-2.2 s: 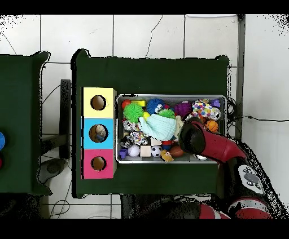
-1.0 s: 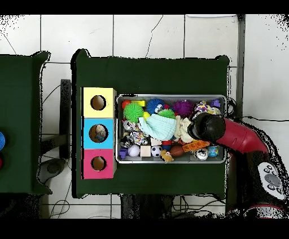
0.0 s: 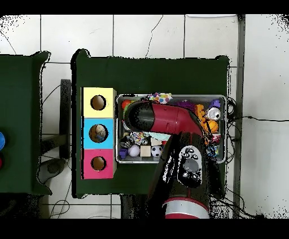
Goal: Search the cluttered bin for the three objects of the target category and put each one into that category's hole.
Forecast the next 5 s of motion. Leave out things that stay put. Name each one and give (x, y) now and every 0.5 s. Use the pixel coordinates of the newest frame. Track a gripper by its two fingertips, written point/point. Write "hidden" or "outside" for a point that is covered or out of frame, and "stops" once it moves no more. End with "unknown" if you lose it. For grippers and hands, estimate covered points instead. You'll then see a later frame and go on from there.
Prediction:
polka-dot cloth: (160, 103) (166, 107) (175, 108) (176, 107) (176, 107) (186, 108) (186, 110) (184, 110) (184, 110) (184, 110) (180, 110)
gripper: (157, 106)/(157, 106) (163, 109)/(163, 109) (174, 111)/(174, 111) (174, 112)/(175, 112) (173, 110)/(181, 115) (188, 109)/(194, 116) (211, 114)/(217, 122) (194, 110)/(201, 117) (189, 107)/(196, 113) (196, 108)/(203, 114) (190, 112)/(196, 117)

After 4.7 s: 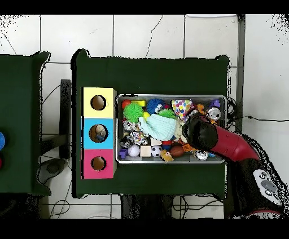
polka-dot cloth: (183, 110) (178, 110) (173, 110) (175, 110) (179, 110) stops
gripper: (195, 110)/(201, 116) (183, 111)/(189, 116) (180, 109)/(187, 114) (182, 109)/(188, 114) (188, 111)/(194, 116) (188, 112)/(194, 117) (189, 111)/(195, 116) (191, 110)/(198, 116) (196, 110)/(203, 116) (191, 111)/(198, 118) (187, 113)/(193, 119)

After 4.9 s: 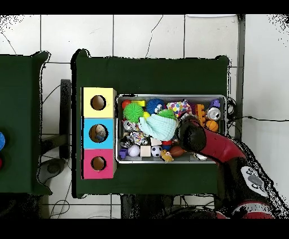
polka-dot cloth: (180, 110) (182, 110) (182, 110) (183, 110) (183, 110) (184, 112) (186, 115) (189, 117) stops
gripper: (188, 113)/(194, 119) (190, 113)/(196, 119) (200, 117)/(206, 123) (201, 118)/(206, 125) (192, 120)/(198, 126) (190, 121)/(196, 127) (192, 121)/(198, 126) (193, 119)/(198, 124) (192, 119)/(198, 124) (194, 120)/(195, 122) (195, 121)/(195, 121)

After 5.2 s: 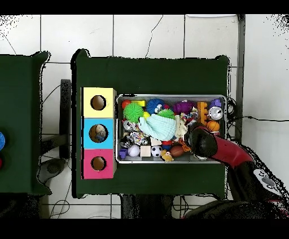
polka-dot cloth: (191, 118) (180, 108) (179, 98) (176, 97) (163, 97) (149, 96) (143, 96) (139, 98) (141, 95) (138, 90) (136, 85)
cream knitted cloth: (183, 126) (183, 126) (184, 125) (183, 124) (178, 121) (173, 120) (171, 119) (168, 116) (168, 114) (163, 109) (158, 106)
gripper: (195, 121)/(195, 121) (192, 117)/(192, 117) (190, 109)/(190, 109) (187, 109)/(187, 109) (173, 109)/(173, 109) (157, 108)/(157, 108) (150, 109)/(150, 109) (146, 112)/(146, 112) (150, 108)/(150, 108) (144, 105)/(144, 105) (145, 96)/(146, 97)

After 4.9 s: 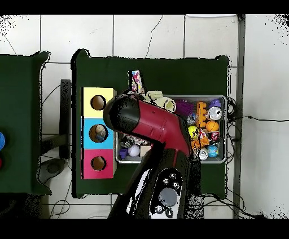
polka-dot cloth: (136, 83) (138, 91) (156, 84) (150, 79) stops
gripper: (144, 99)/(144, 99) (144, 92)/(152, 98) (152, 87)/(160, 94) (162, 76)/(170, 83) (160, 77)/(167, 84) (178, 81)/(184, 89) (190, 85)/(196, 93) (179, 89)/(185, 96) (173, 93)/(180, 99) (181, 91)/(188, 98) (183, 87)/(189, 94)

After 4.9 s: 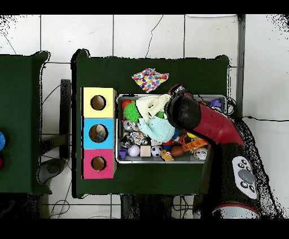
gripper: (183, 87)/(189, 94) (188, 87)/(195, 94) (191, 90)/(197, 96) (188, 95)/(195, 101) (188, 102)/(195, 107) (199, 103)/(206, 108) (206, 100)/(213, 106) (199, 99)/(206, 104) (187, 103)/(195, 108) (184, 108)/(192, 113) (184, 112)/(191, 116)

